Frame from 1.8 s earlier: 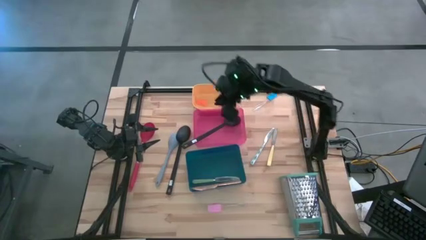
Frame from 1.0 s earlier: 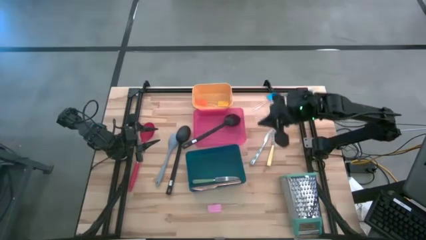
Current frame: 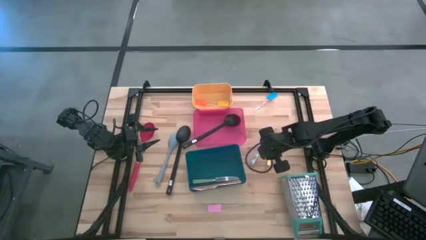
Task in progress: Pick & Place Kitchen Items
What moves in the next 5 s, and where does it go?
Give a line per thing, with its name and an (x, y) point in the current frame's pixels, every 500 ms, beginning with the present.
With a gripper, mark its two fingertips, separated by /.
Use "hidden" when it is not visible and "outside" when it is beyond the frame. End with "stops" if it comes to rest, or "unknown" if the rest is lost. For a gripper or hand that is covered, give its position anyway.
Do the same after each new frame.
silver table knife: (263, 147) (263, 147) (263, 147) (263, 147) hidden hidden hidden (251, 146) (231, 159) (216, 168) (217, 162)
yellow-handled knife: (272, 147) (272, 147) (272, 147) (274, 149) (280, 154) (283, 157) stops
robot's right gripper: (263, 156)/(263, 155) (261, 160)/(257, 153) (258, 162)/(254, 154) (257, 164)/(254, 159) (256, 163)/(255, 162) (257, 161)/(256, 160) (250, 153)/(250, 152) (232, 153)/(232, 152) (210, 175)/(209, 175) (209, 178)/(208, 178) (210, 164)/(209, 163)

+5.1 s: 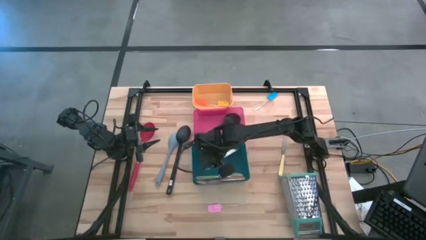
silver table knife: (217, 161) (218, 169) (219, 169) (222, 165) stops
robot's right gripper: (210, 166)/(210, 165) (207, 177)/(207, 176) (206, 177)/(206, 176) (207, 174)/(207, 173) (207, 172)/(206, 169) (211, 172)/(208, 165) (224, 153)/(224, 152) (262, 133)/(262, 133) (290, 129)/(290, 128) (304, 126)/(304, 126) (306, 126)/(306, 126)

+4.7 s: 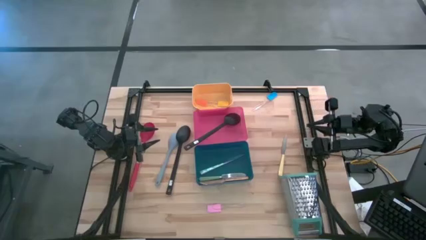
robot's left gripper: (158, 130)/(160, 140) (158, 130)/(160, 138) (158, 130)/(159, 138) (167, 136)/(169, 144) (175, 149)/(178, 156) (168, 145)/(174, 150) (176, 148)/(182, 153) (179, 150)/(185, 154) (180, 148)/(187, 151) (183, 146)/(187, 148) (184, 147)/(186, 148)

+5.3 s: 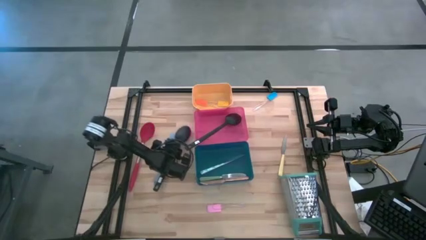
black serving spoon: (172, 156) (166, 148) (166, 138) (181, 128) (197, 125) (207, 126) (209, 125) (209, 126) (214, 131) stops
robot's left gripper: (180, 145)/(182, 146) (175, 138)/(177, 139) (170, 125)/(172, 126) (194, 115)/(196, 118) (209, 117)/(211, 119) (217, 120)/(218, 122) (220, 116)/(221, 118) (221, 118)/(222, 120) (218, 116)/(222, 123) (218, 114)/(221, 122) (222, 130)/(223, 142)

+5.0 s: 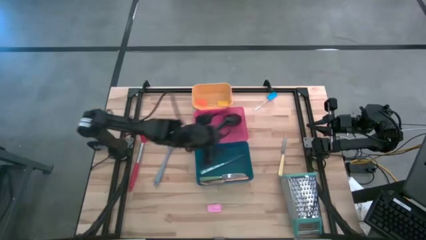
robot's left gripper: (222, 130)/(223, 142) (183, 131)/(184, 143) (167, 127)/(168, 137) stops
robot's right gripper: (306, 126)/(306, 126) (306, 126)/(306, 126) (306, 123)/(306, 122) (293, 116)/(293, 116) (262, 119)/(262, 118) (282, 133)/(282, 133) (276, 119)/(277, 116) (270, 110)/(272, 103) (258, 109)/(258, 104) (260, 106)/(260, 102) (268, 95)/(269, 94)

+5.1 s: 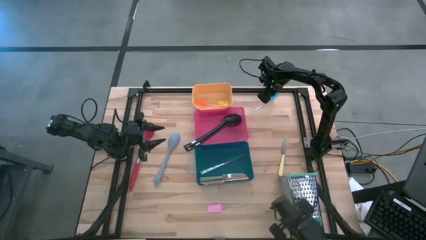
robot's right gripper: (270, 94)/(271, 93) (273, 95)/(273, 95) (273, 97)/(273, 97) (269, 98)/(269, 98) (264, 98)/(264, 98) (267, 100)/(267, 100) (264, 106)/(264, 106) (262, 106)/(262, 106) (263, 99)/(264, 97) (268, 95)/(274, 92) (268, 99)/(272, 98)

